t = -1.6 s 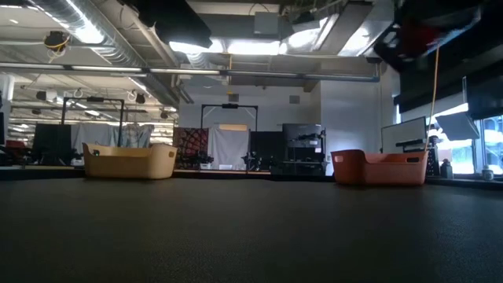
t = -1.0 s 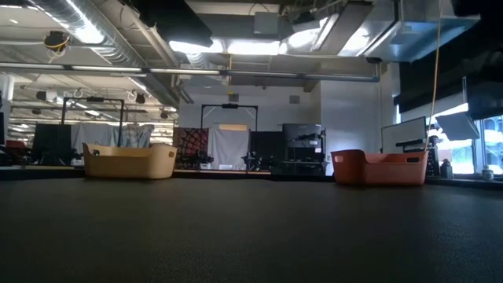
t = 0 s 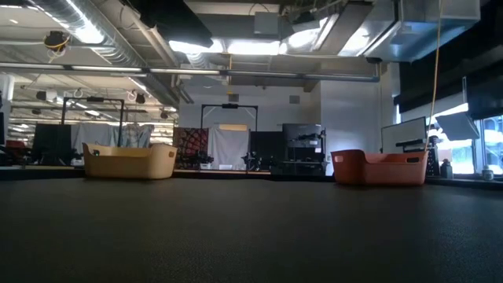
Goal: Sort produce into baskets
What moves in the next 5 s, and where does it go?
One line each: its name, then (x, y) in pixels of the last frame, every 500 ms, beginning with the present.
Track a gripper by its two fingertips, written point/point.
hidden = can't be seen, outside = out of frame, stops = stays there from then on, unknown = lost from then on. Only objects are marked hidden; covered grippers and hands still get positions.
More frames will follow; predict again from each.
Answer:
left gripper: (207, 47)/(211, 42) (180, 65)/(185, 61) (153, 83)/(158, 80) (144, 100)/(149, 97) (70, 106)/(75, 103) (0, 102)/(5, 100) outside outside outside outside outside
right gripper: outside outside outside (420, 64)/(423, 67) (395, 74)/(399, 78) stops

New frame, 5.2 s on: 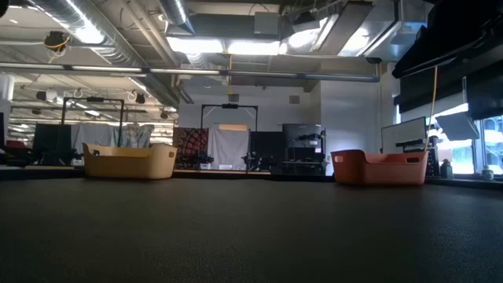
right gripper: (392, 74)/(396, 78) (390, 73)/(394, 77) (390, 72)/(394, 76) (389, 81)/(393, 86) stops

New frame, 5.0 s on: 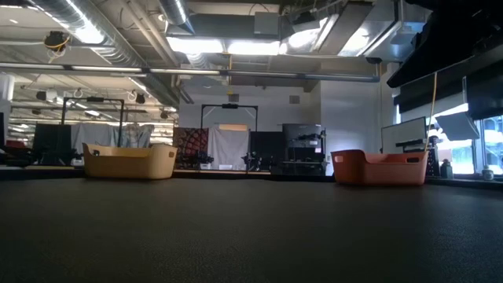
yellow lemon: hidden hidden hidden hidden hidden hidden (105, 94) (109, 99) (116, 106) (115, 121) (107, 140)
left gripper: outside outside outside outside outside outside (99, 78)/(118, 81) (104, 84)/(122, 88) (113, 94)/(129, 99) (114, 108)/(128, 117) (108, 126)/(121, 138)
right gripper: (387, 83)/(391, 87) (387, 83)/(391, 87) (387, 83)/(391, 87) (387, 83)/(391, 87) (387, 83)/(391, 87) (385, 82)/(390, 87) (376, 79)/(383, 84) (365, 85)/(371, 90) (351, 97)/(356, 101) (346, 103)/(350, 106) (347, 104)/(350, 107)

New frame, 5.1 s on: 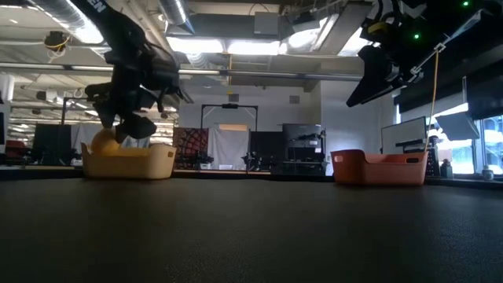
left gripper: (107, 129)/(119, 142) (126, 115)/(137, 123) (146, 101)/(154, 104) (165, 86)/(171, 85) (162, 72)/(166, 69) (153, 71)/(157, 67) (138, 92)/(141, 88) (128, 99)/(132, 95) (128, 87)/(131, 82) (127, 76)/(130, 72) (127, 76)/(130, 72)
right gripper: (347, 104)/(351, 107) (345, 103)/(349, 106) (343, 102)/(347, 105) (342, 101)/(346, 104) (341, 101)/(345, 104) (341, 101)/(345, 104) (341, 101)/(344, 104) (343, 104)/(347, 107) (351, 113)/(355, 117) (362, 114)/(365, 118) (380, 86)/(383, 89)

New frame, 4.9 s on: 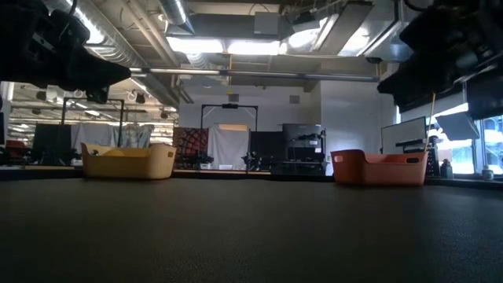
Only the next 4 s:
right gripper: (377, 87)/(380, 92) (389, 82)/(393, 75) (396, 78)/(400, 65) (397, 76)/(401, 64) stops

